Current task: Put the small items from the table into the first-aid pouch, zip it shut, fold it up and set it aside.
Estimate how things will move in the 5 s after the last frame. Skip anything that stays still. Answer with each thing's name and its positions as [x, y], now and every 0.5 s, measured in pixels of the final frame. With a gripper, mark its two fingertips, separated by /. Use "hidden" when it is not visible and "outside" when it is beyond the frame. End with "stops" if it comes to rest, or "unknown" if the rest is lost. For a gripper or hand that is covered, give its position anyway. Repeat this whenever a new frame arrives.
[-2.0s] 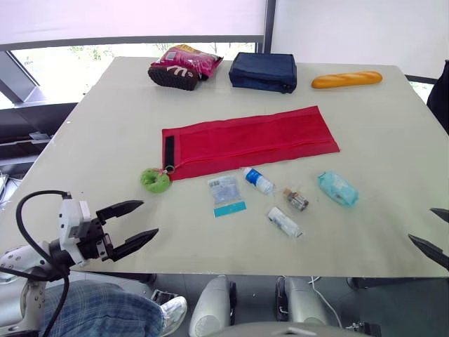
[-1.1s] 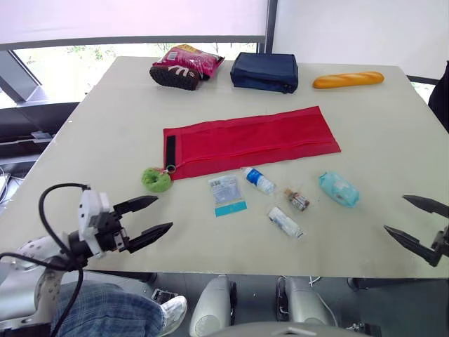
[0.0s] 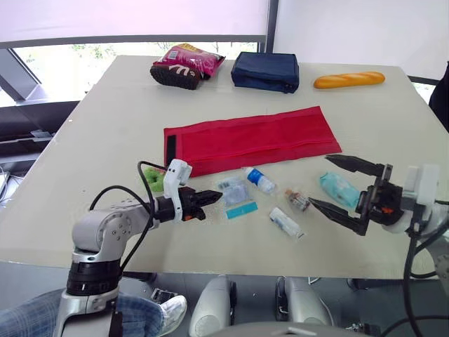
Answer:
clear packet with blue header: [236, 197] [236, 197] [237, 196] [239, 197] [241, 201] [244, 174] [263, 165] [273, 162] [293, 162] [296, 158] [297, 155]
left gripper: [222, 194]/[218, 196] [225, 184]/[220, 186] [230, 189]/[217, 187] [237, 189]/[222, 187] [230, 190]/[229, 192] [232, 163]/[231, 165] [249, 154]/[247, 156] [244, 153]/[239, 152] [197, 154]/[174, 136] [197, 161]/[172, 139] [194, 165]/[174, 141]
right gripper: [325, 157]/[308, 198] [314, 153]/[293, 183] [316, 154]/[296, 186] [322, 156]/[306, 195] [321, 151]/[304, 190] [302, 150]/[283, 178] [283, 160]/[268, 175] [276, 166]/[265, 170] [290, 166]/[284, 168] [293, 162]/[288, 163] [295, 160]/[289, 161]

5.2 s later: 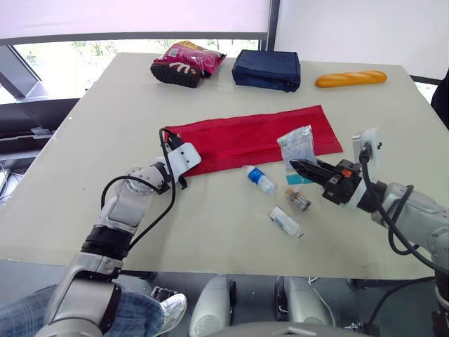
red first-aid pouch: [250, 142] [248, 142] [248, 143] [250, 143] [249, 144] [246, 144] [244, 145] [241, 145] [250, 143] [254, 142] [254, 139]
green donut zipper charm: hidden [154, 179] hidden hidden [160, 185] [158, 186] [155, 189] [154, 192] [176, 195] [186, 196] [190, 193]
clear packet with blue header: [297, 155] [297, 155] [294, 154] [293, 154] [293, 153] [295, 152] [295, 152] [295, 152] [275, 166] [249, 175] [230, 175]
left gripper: [192, 166]/[175, 142] [189, 166]/[172, 144] [195, 165]/[173, 143] [199, 168]/[179, 143] [199, 169]/[183, 142] [196, 170]/[189, 146] [192, 171]/[190, 148] [189, 171]/[187, 148] [209, 161]/[207, 157] [218, 162]/[216, 159] [223, 162]/[221, 159]
right gripper: [295, 160]/[289, 161] [294, 160]/[289, 161] [291, 159]/[286, 160] [290, 159]/[284, 161] [290, 157]/[285, 159] [291, 157]/[286, 158] [292, 157]/[287, 158] [292, 157]/[287, 159] [273, 170]/[268, 172] [245, 177]/[241, 179] [224, 173]/[221, 175]

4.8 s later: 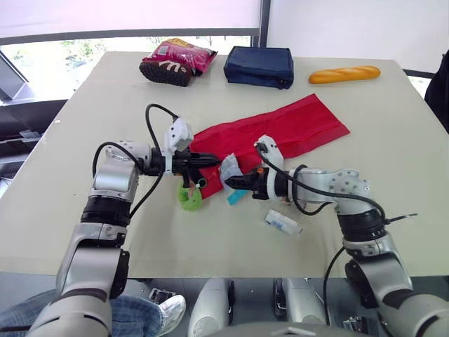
red first-aid pouch: [255, 142] [252, 136] [251, 129] [257, 136] [255, 137] [253, 138] [249, 137] stops
green donut zipper charm: [189, 197] [191, 188] [194, 182] [204, 191] [204, 195] [204, 199] [210, 200] [216, 201] stops
clear packet with blue header: [233, 179] [224, 168] [223, 159] [229, 164] [229, 164] [228, 164] [229, 167] [232, 171] [236, 177] stops
white bottle with blue label: hidden [267, 191] [267, 191] hidden hidden [270, 199] [272, 199] [274, 198] [274, 198] [274, 198] hidden
left gripper: [222, 162]/[220, 159] [224, 161]/[222, 158] [223, 154]/[221, 152] [228, 159]/[227, 157] [224, 164]/[223, 162] [221, 168]/[219, 166] [221, 168]/[219, 166] [221, 167]/[219, 165] [223, 169]/[221, 167] stops
right gripper: [228, 180]/[224, 182] [218, 164]/[215, 166] [220, 156]/[216, 158] [224, 161]/[221, 163] [224, 163]/[220, 165] [223, 165]/[219, 167] [222, 164]/[219, 166] [225, 165]/[221, 167] [238, 173]/[233, 176] [246, 179]/[240, 181] [244, 182]/[239, 184]

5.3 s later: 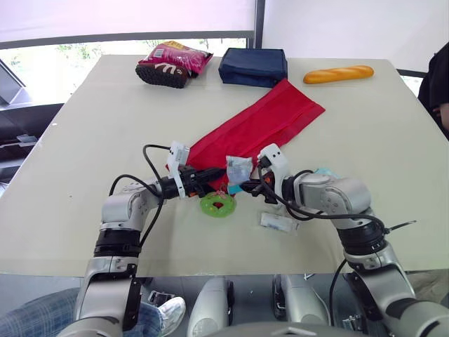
red first-aid pouch: [246, 136] [246, 135] [246, 136] [251, 139] [255, 141] [256, 140] [268, 141] [272, 142] [272, 142] [266, 144] [258, 147]
green donut zipper charm: [217, 204] [219, 203] [221, 203] [228, 208] [234, 209] [236, 206] [253, 202] [261, 202] [264, 201] [235, 211] [227, 211]
clear packet with blue header: [239, 175] [244, 174] [245, 174] [239, 172] [234, 167] [231, 163] [238, 165] [241, 166] [241, 165] [223, 168] [210, 170]
white bottle with blue label: hidden [279, 198] [279, 198] [279, 198] [279, 198] [279, 198] hidden hidden hidden hidden [286, 184]
wrapped white bandage roll: [279, 223] [279, 223] [279, 223] [279, 223] [279, 223] [279, 223] [280, 226] [281, 230] stops
left gripper: [227, 171]/[224, 169] [227, 168]/[225, 166] [227, 167]/[225, 165] [232, 171]/[230, 168] [237, 172]/[235, 169] [241, 170]/[239, 168] [245, 172]/[243, 170] [248, 173]/[246, 171] [247, 173]/[245, 171] [234, 170]/[232, 168] [220, 176]/[218, 173]
right gripper: [243, 183]/[239, 185] [245, 184]/[241, 186] [245, 184]/[242, 186] [239, 180]/[235, 182] [233, 174]/[230, 176] [232, 169]/[229, 171] [242, 171]/[239, 174] [248, 173]/[245, 176] [248, 171]/[245, 176] [238, 169]/[234, 175] [265, 160]/[257, 169]

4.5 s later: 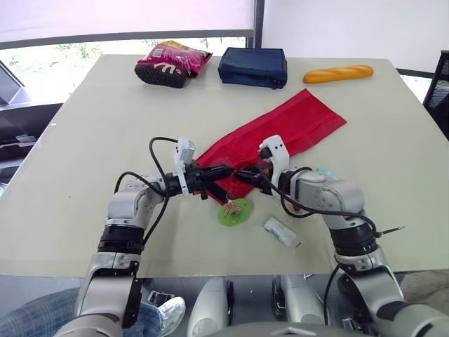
red first-aid pouch: [266, 144] [258, 147] [242, 154] [239, 150] [240, 150] [243, 151] [249, 156] [247, 164] stops
green donut zipper charm: [235, 211] [227, 211] [195, 205] [179, 194] [180, 194] [181, 194] [180, 195] [176, 198] stops
clear packet with blue header: [223, 168] [210, 170] [180, 164] [176, 150] hidden hidden hidden hidden hidden hidden hidden
white bottle with blue label: hidden [286, 184] [288, 184] [291, 184] [292, 184] [293, 184] [296, 187] [294, 194] [294, 198] stops
small corked vial in wrapper: [300, 206] [300, 206] [302, 206] [305, 207] [306, 207] [307, 207] [307, 208] [307, 210] stops
teal tissue pack: [332, 185] hidden [333, 185] [336, 186] [337, 187] [338, 188] [337, 189] [337, 195] [339, 200] stops
left gripper: [234, 170]/[232, 168] [220, 176]/[218, 173] [187, 175]/[185, 171] [194, 161]/[186, 136] [226, 158]/[221, 141] [253, 157]/[250, 148] [257, 164]/[255, 162] [253, 172]/[252, 169] [253, 174]/[252, 171] [256, 168]/[255, 166] [255, 168]/[254, 166]
right gripper: [238, 169]/[234, 175] [265, 160]/[257, 169] [335, 156]/[312, 186] [356, 163]/[330, 192] [356, 155]/[328, 185] [357, 149]/[327, 179] [359, 149]/[329, 181] [352, 158]/[326, 193] [346, 170]/[323, 207] [328, 191]/[309, 227] [306, 201]/[290, 235]

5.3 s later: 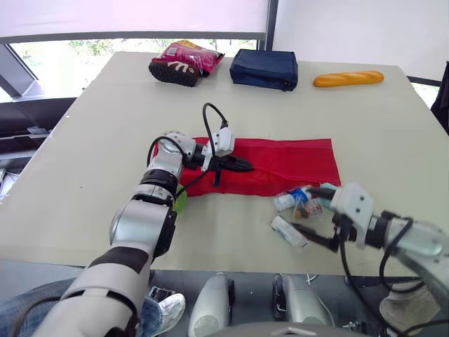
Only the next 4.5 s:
red first-aid pouch: [248, 167] [250, 166] [250, 166] [250, 166] [253, 165] [256, 166] [257, 166] [257, 166] [259, 166] [261, 166]
white bottle with blue label: [294, 198] [295, 198] [295, 201] [295, 186] [272, 185] [264, 180] [260, 168] [260, 165] [254, 166] [255, 166]
left gripper: [253, 168]/[253, 166] [256, 166]/[255, 164] [256, 166]/[255, 164] [258, 166]/[257, 164] [261, 166]/[260, 163] [264, 167]/[263, 164] [268, 167]/[267, 164] [269, 166]/[267, 163] stops
right gripper: [305, 190]/[290, 223] [312, 164]/[309, 197] [295, 180]/[304, 209] [304, 183]/[304, 188] [282, 188]/[280, 192] [272, 184]/[269, 187] [265, 171]/[262, 175] [266, 172]/[263, 175] [266, 179]/[263, 183] [251, 183]/[248, 187]

